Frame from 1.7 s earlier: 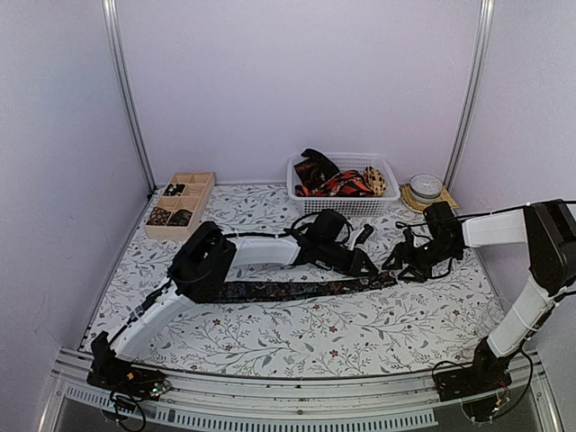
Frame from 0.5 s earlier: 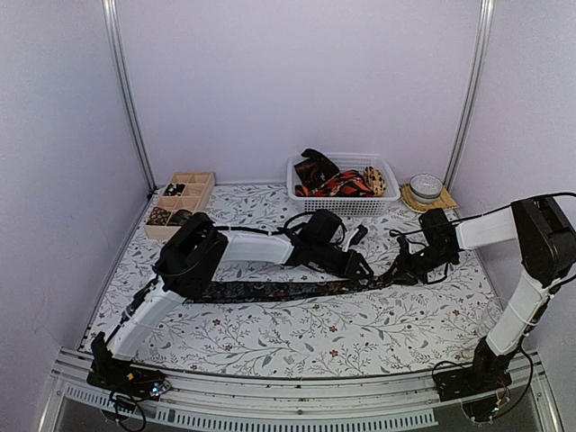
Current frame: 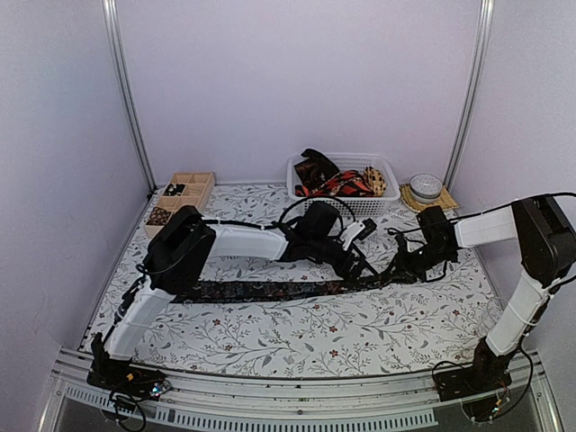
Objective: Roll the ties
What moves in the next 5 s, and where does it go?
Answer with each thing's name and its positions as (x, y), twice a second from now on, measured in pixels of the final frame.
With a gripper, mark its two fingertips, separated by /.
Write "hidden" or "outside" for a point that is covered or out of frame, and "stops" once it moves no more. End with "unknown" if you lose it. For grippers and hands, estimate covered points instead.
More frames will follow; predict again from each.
robot's left gripper: (364, 259)/(378, 278) (374, 262)/(379, 290) (374, 273)/(378, 293) (376, 275)/(380, 293) (378, 280)/(381, 291) (377, 283)/(380, 293) (373, 283)/(377, 301) (376, 283)/(379, 302) (377, 285)/(378, 297) (376, 282)/(378, 294) (363, 278)/(371, 306)
robot's right gripper: (383, 276)/(388, 279) (378, 278)/(382, 281) (378, 281)/(381, 284) (376, 282)/(380, 285) (374, 280)/(382, 286) (375, 281)/(381, 286) (377, 284)/(380, 287) (377, 285)/(381, 288) (376, 285)/(382, 289) (377, 285)/(381, 288) (384, 280)/(388, 282)

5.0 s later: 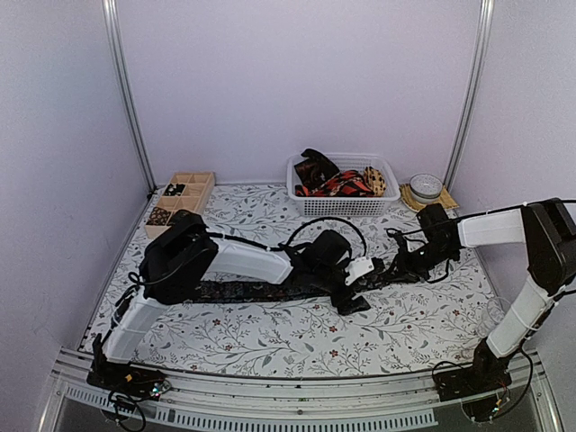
dark floral tie: (275, 292) (286, 289) (288, 289) (284, 289) stops
robot's left gripper: (360, 279)/(368, 307) (316, 256)/(336, 276) (303, 268)/(325, 282) (303, 271)/(320, 281) (305, 274)/(318, 281) (305, 274)/(318, 282) (305, 274)/(319, 282) (305, 267)/(324, 278) (341, 234)/(364, 250) (347, 253)/(367, 270) (350, 259)/(369, 275)
robot's right gripper: (385, 278)/(390, 280) (404, 268)/(410, 267) (407, 271)/(412, 269) (398, 271)/(402, 269) (386, 276)/(391, 273) (371, 284)/(383, 278) (365, 282)/(384, 274) (365, 257)/(385, 253) (393, 248)/(408, 254) (385, 254)/(396, 262) (382, 261)/(393, 270)

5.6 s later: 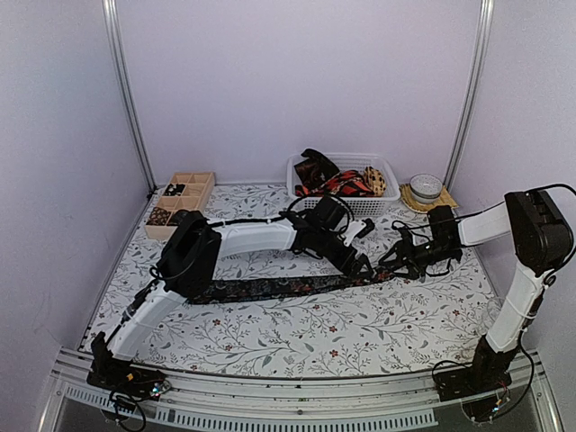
dark floral tie: (284, 287) (284, 287) (284, 287) (281, 287) (281, 287) (282, 287) (288, 286) (295, 288) (300, 294) stops
robot's left gripper: (354, 259)/(372, 274) (356, 261)/(373, 276) (358, 262)/(371, 276) (362, 268)/(373, 280) (362, 269)/(372, 279) (360, 269)/(372, 282) (326, 270)/(339, 281) (315, 276)/(327, 285) (299, 282)/(316, 290) (286, 280)/(305, 285) (285, 280)/(303, 285)
robot's right gripper: (380, 262)/(390, 272) (380, 264)/(388, 275) (379, 267)/(387, 277) (377, 269)/(384, 278) (375, 273)/(380, 279) (379, 272)/(382, 275) (388, 266)/(392, 266) (389, 257)/(394, 256) (395, 258)/(399, 255) (388, 267)/(393, 264) (396, 260)/(400, 258)

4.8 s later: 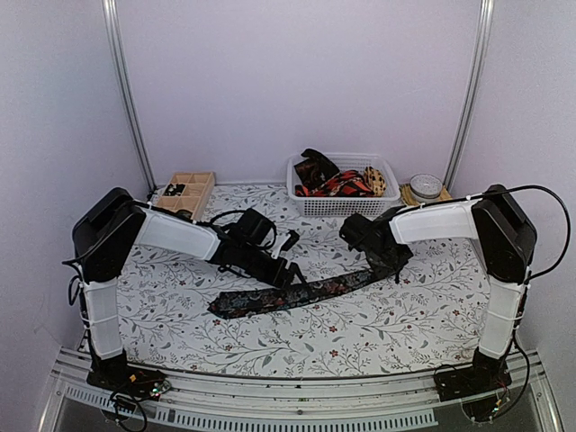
robot's left gripper: (285, 279)/(305, 285) (286, 281)/(302, 286) (288, 283)/(302, 287) (290, 284)/(301, 287) (291, 284)/(301, 287) (291, 284)/(302, 287) (292, 284)/(303, 287) (293, 284)/(304, 287) (292, 280)/(309, 285) (310, 245)/(335, 253) (332, 247)/(353, 254)
robot's right gripper: (395, 263)/(400, 260) (396, 262)/(400, 260) (392, 259)/(396, 257) (393, 258)/(397, 256) (391, 257)/(395, 255) (378, 263)/(391, 257) (367, 264)/(384, 256) (359, 265)/(376, 257) (356, 253)/(375, 247) (377, 215)/(396, 218) (377, 231)/(390, 240)

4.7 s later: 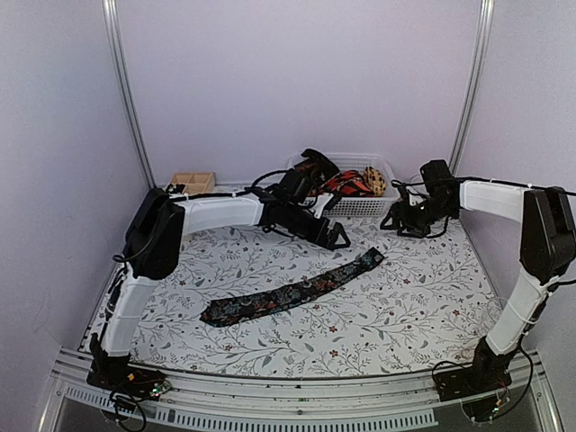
dark floral tie: (289, 296) (289, 296) (288, 296) (286, 296) (282, 297) (277, 298) (276, 298) (276, 298) (274, 300) (272, 304) (270, 307)
robot's left gripper: (327, 238)/(349, 245) (335, 250)/(355, 257) (346, 251)/(366, 260) (346, 251)/(363, 260) (345, 253)/(361, 264) (340, 255)/(357, 268) (331, 256)/(347, 268) (342, 262)/(352, 276) (347, 266)/(353, 277) (348, 278)/(349, 281) (345, 275)/(350, 282)
robot's right gripper: (381, 227)/(397, 233) (375, 236)/(388, 245) (371, 247)/(380, 257) (370, 253)/(376, 264) (366, 257)/(371, 266) (362, 261)/(366, 268) (361, 262)/(366, 268) (361, 261)/(365, 268) (359, 262)/(363, 269) (357, 265)/(362, 272) (354, 270)/(359, 276)

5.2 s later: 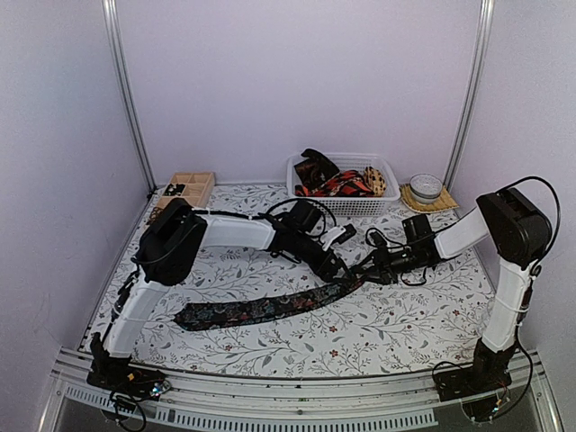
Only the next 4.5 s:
dark floral tie: (269, 308) (269, 309) (266, 310) (264, 310) (262, 311) (262, 311) (280, 304) (287, 301) stops
robot's left gripper: (339, 268)/(351, 280) (329, 271)/(346, 289) (328, 270)/(345, 287) (329, 271)/(344, 287) (331, 273)/(346, 289) (329, 273)/(346, 291) (301, 280)/(320, 296) (297, 283)/(317, 298) (292, 288)/(308, 298) (292, 288)/(307, 297)
robot's right gripper: (354, 272)/(359, 278) (357, 275)/(362, 282) (353, 277)/(358, 285) (353, 277)/(358, 285) (346, 280)/(352, 288) (347, 282)/(351, 287) (367, 271)/(374, 272) (373, 270)/(382, 267) (372, 270)/(380, 265) (363, 278)/(378, 269)

